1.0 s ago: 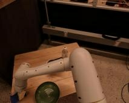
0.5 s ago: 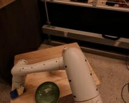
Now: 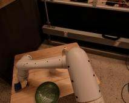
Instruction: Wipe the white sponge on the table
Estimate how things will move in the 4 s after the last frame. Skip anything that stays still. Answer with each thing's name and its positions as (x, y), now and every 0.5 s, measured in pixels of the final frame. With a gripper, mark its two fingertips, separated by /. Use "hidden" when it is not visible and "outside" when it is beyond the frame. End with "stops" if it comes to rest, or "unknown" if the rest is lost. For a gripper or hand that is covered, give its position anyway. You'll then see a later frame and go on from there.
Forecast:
blue and white sponge: (21, 86) (27, 82) (33, 84) (31, 92) (25, 98) (18, 97) (17, 91) (21, 86) (28, 83)
robot's right gripper: (19, 81)/(23, 88) (26, 77)/(29, 84) (31, 79)/(35, 86) (29, 87)/(33, 94) (22, 93)/(27, 101) (13, 92)/(18, 99) (14, 87)/(19, 93) (19, 81)/(23, 87) (26, 78)/(30, 85)

